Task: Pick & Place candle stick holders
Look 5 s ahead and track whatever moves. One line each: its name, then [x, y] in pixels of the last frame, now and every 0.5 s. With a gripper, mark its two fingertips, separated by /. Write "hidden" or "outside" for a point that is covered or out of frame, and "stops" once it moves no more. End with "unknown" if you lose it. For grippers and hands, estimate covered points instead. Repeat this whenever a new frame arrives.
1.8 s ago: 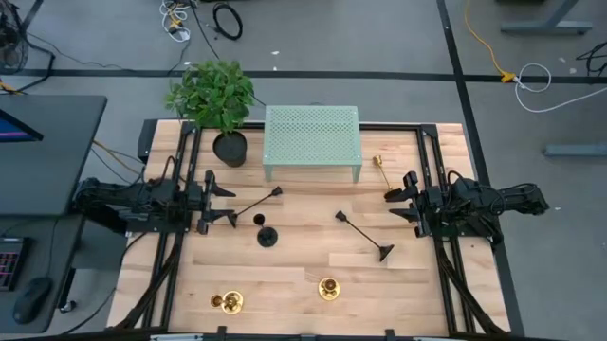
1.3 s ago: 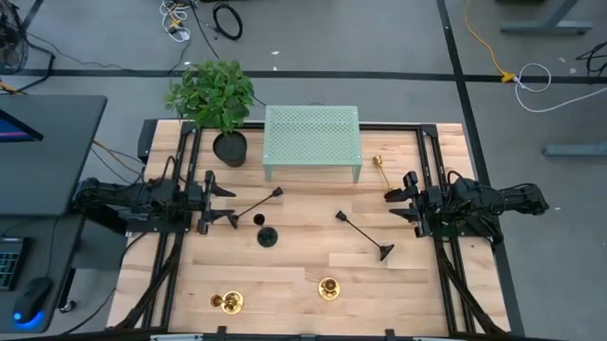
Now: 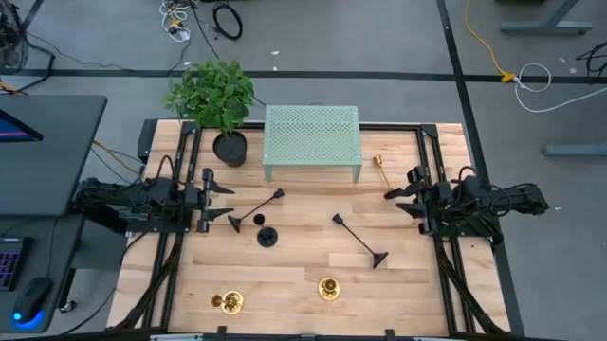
robot's right gripper: [394, 203]/[392, 194] [395, 171]/[397, 165] [406, 163]/[412, 158] [415, 162]/[424, 158] [405, 159]/[414, 156] [392, 162]/[400, 158] [388, 165]/[400, 159] [383, 169]/[396, 162] [381, 181]/[392, 176] stops

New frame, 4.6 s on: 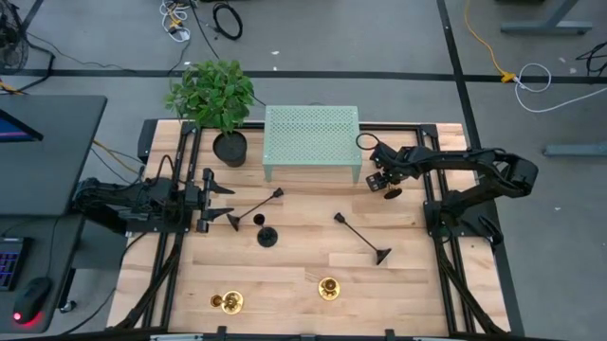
tall gold candlestick holder: [386, 178] [386, 178] [386, 178] [387, 177] [388, 173] [386, 154] [384, 136] [372, 125] [359, 117] [344, 109] [329, 102]
robot's right gripper: [379, 182]/[391, 178] [380, 182]/[390, 178] [382, 182]/[389, 179] [385, 180]/[386, 180] [388, 178]/[389, 178] [390, 162]/[390, 162] [382, 142]/[382, 142] [368, 124]/[368, 124] [352, 117]/[352, 117] [338, 112]/[339, 112] [319, 105]/[319, 104]

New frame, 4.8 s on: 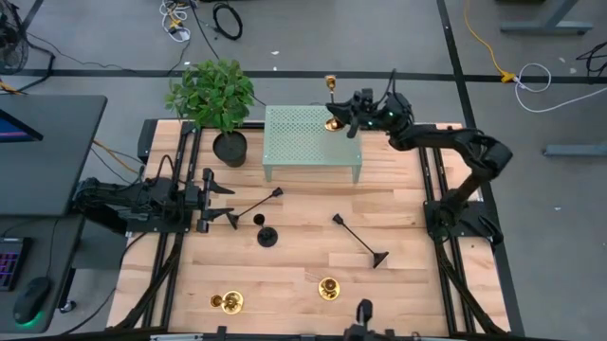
tall gold candlestick holder: [333, 104] [322, 99] [311, 95] [309, 92] [306, 96] [304, 97] [304, 98] stops
robot's right gripper: [325, 107]/[325, 106] [312, 101]/[312, 101] [305, 97]/[305, 97] [304, 93]/[304, 93] [302, 95]/[303, 94] [301, 96]/[301, 96] [301, 97]/[301, 97] stops

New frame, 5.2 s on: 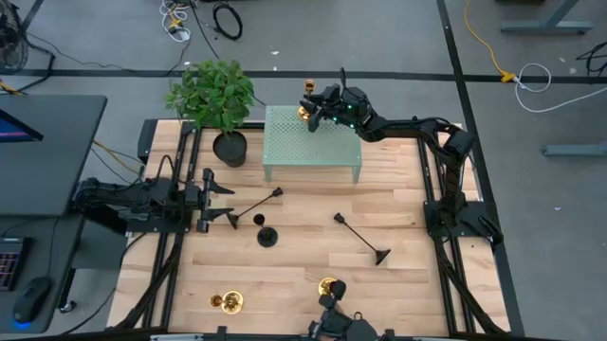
robot's right gripper: [299, 102]/[303, 97] [302, 104]/[308, 95] [316, 114]/[322, 105] [339, 154]/[344, 144] [350, 191]/[354, 181] [350, 230]/[352, 217] [350, 268]/[350, 254] [346, 288]/[344, 275] [336, 294]/[334, 280] [328, 300]/[326, 287] [327, 295]/[327, 289]

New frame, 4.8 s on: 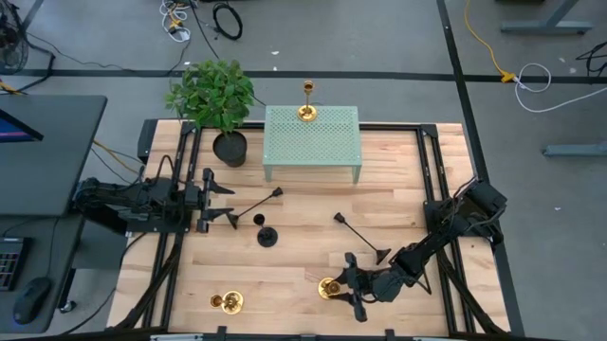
short gold candlestick holder: [329, 288] [331, 293] [331, 293] [331, 292] [329, 279] [327, 253] [331, 213] [332, 178] [330, 151] [317, 132] [298, 121]
robot's right gripper: [328, 298]/[326, 288] [327, 292]/[327, 291] [327, 291]/[327, 290] [326, 289]/[326, 289] [325, 276]/[325, 276] [323, 249]/[323, 249] [329, 207]/[329, 207] [329, 173]/[329, 173] [330, 140]/[330, 140] [316, 126]/[316, 126] [293, 115]/[293, 115]

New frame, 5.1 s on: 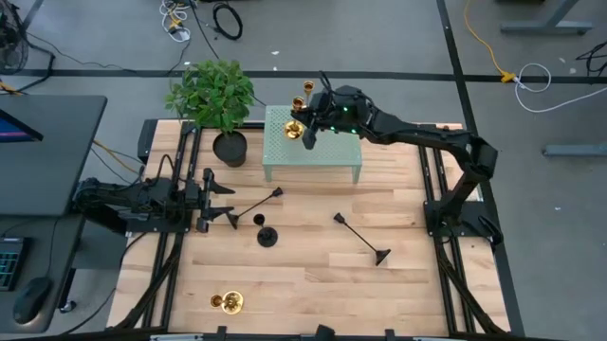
tall gold candlestick holder: [307, 101] [307, 101] [307, 101] [303, 102] [300, 102] [293, 102] stops
short gold candlestick holder: [295, 119] [293, 112] [291, 109] [284, 106] [277, 103] [277, 103] [278, 104] [278, 107] [277, 110] stops
robot's right gripper: [292, 113]/[292, 113] [290, 107]/[290, 107] [288, 102]/[289, 102] [287, 98]/[287, 98] [272, 96]/[272, 96] [275, 97]/[275, 96] [273, 98]/[274, 98] [274, 102]/[274, 102] [274, 104]/[274, 103] [272, 109]/[275, 105] [272, 110]/[275, 105]

